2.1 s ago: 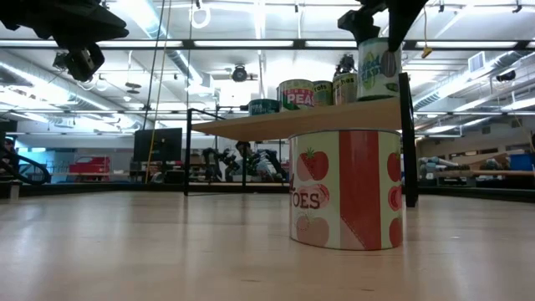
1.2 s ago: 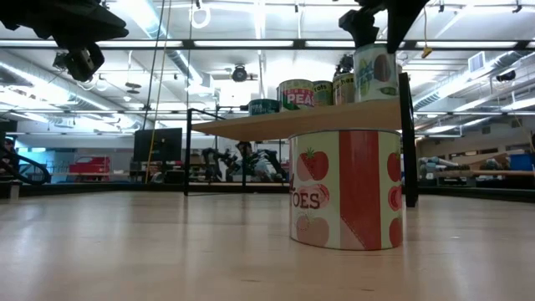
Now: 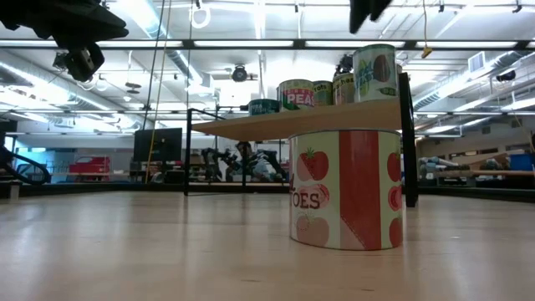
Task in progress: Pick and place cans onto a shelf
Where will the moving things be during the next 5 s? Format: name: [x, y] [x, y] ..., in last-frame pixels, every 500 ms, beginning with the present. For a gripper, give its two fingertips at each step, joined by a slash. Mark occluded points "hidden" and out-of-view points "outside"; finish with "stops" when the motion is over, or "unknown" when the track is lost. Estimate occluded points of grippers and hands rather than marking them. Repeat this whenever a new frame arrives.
red and cream tomatoes can: [346, 189] [346, 189] [346, 189] [346, 189] [346, 189] [346, 189] [346, 189] [346, 189] [348, 179] [342, 123] [332, 78]
robot's left gripper: [127, 32]/[125, 25] [126, 33]/[124, 26] [118, 32]/[116, 25] [118, 32]/[115, 25] [117, 37]/[114, 30] [116, 40]/[114, 34] [116, 40]/[114, 34] [115, 42]/[113, 36] [115, 44]/[113, 37] [116, 47]/[114, 41] [116, 48]/[114, 41]
robot's right gripper: [374, 25]/[354, 36] outside outside outside/[239, 32] [274, 51]/[321, 99] [297, 108]/[357, 128] [285, 128]/[357, 149] [311, 188]/[376, 192] [309, 218]/[361, 215] [332, 144]/[333, 154] [332, 73]/[317, 91]

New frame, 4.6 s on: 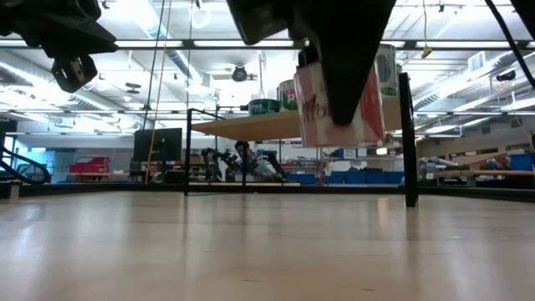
red and cream tomatoes can: [339, 104] [330, 72] [321, 41] [315, 48] [318, 60] [321, 69] [321, 73] [322, 76] [323, 78] [329, 86] [334, 90]
robot's left gripper: [116, 48]/[114, 41] [116, 49]/[114, 42] [123, 55]/[121, 49] [123, 55]/[122, 49] [123, 55]/[122, 49] [123, 55]/[122, 49] [123, 55]/[122, 49] [119, 54]/[118, 48] stops
robot's right gripper: [340, 129]/[333, 139] [326, 52]/[313, 73] [319, 31]/[316, 52] [311, 57]/[312, 71] [325, 78]/[315, 86] [324, 83]/[315, 90] [324, 85]/[315, 92] [324, 84]/[315, 92] [323, 81]/[317, 89] [328, 93]/[329, 102] [332, 101]/[333, 107]

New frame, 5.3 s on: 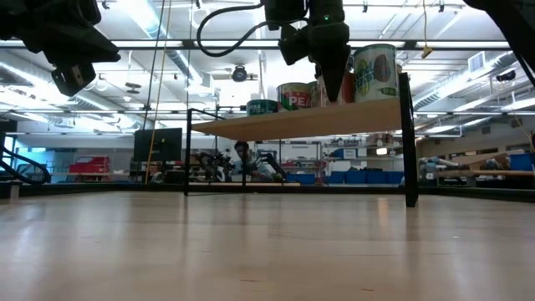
robot's left gripper: [118, 57]/[117, 51] [118, 57]/[117, 51] [118, 57]/[117, 51] [119, 56]/[117, 50] [115, 22]/[113, 15] [117, 16]/[115, 9] [120, 26]/[119, 21] [120, 29]/[120, 24] [119, 40]/[119, 35] [111, 77]/[112, 74] [114, 66]/[115, 62]
robot's right gripper: [332, 101]/[333, 109] [331, 102]/[334, 107] [331, 86]/[337, 93] [315, 55]/[327, 68] [311, 11]/[328, 34] outside/[365, 25] outside/[382, 33] [389, 8]/[394, 47] [396, 21]/[399, 61] [406, 41]/[408, 82] [416, 44]/[414, 85]

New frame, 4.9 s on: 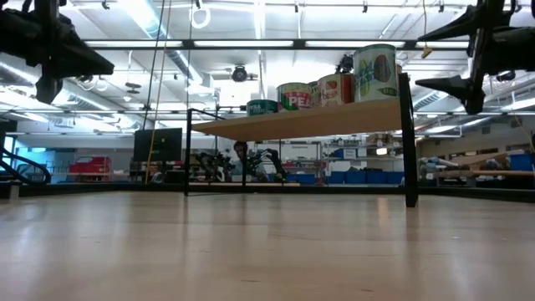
robot's left gripper: [113, 72]/[113, 67] [117, 38]/[117, 33] outside [121, 9]/[118, 5] [124, 35]/[121, 31] [123, 59]/[121, 56] stops
robot's right gripper: [415, 44]/[414, 85] [442, 53]/[433, 86] [429, 76]/[429, 76] [426, 85]/[426, 85] [424, 79]/[423, 80] stops

